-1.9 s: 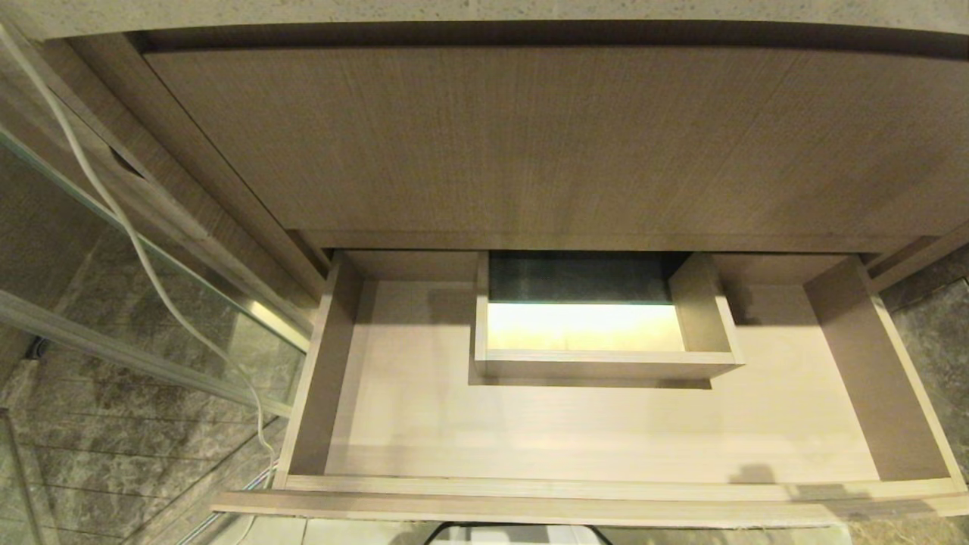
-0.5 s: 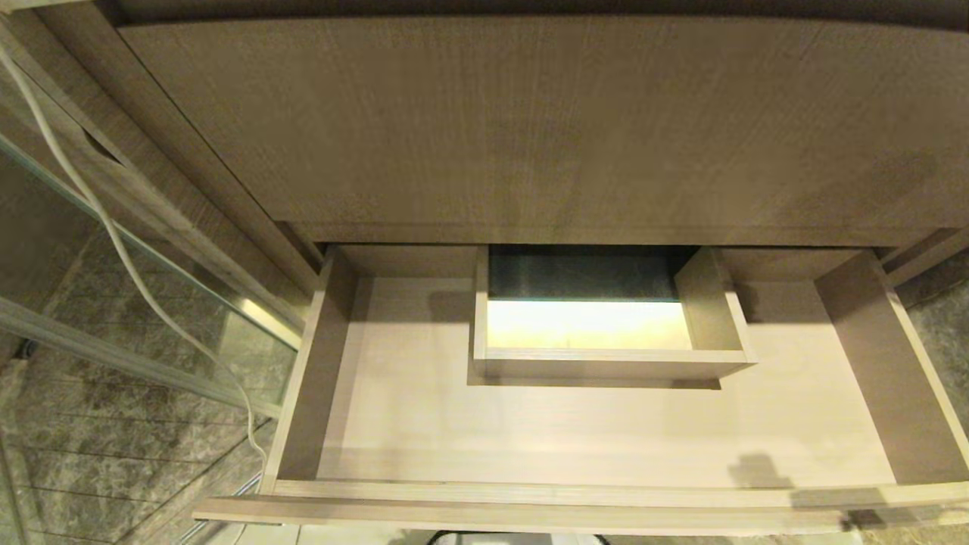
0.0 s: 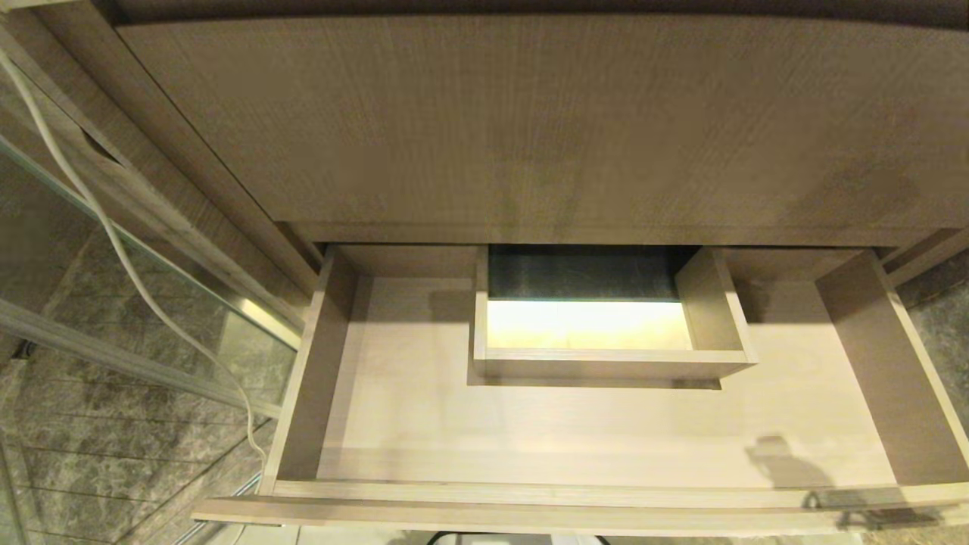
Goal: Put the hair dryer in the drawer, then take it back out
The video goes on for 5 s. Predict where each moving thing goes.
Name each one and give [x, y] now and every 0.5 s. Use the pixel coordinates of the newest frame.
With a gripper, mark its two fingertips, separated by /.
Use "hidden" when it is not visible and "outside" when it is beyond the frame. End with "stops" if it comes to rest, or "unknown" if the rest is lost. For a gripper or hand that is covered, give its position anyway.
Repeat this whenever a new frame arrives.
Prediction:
light wooden drawer: [609, 383] [609, 383] [609, 383] [609, 383] [609, 383] [606, 361] [601, 306] [600, 277] [600, 269] stops
robot's right gripper: outside outside [949, 524]/[950, 524] outside outside [929, 499]/[930, 498] [880, 372]/[882, 371] [881, 299]/[883, 298] [927, 315]/[929, 315] outside outside

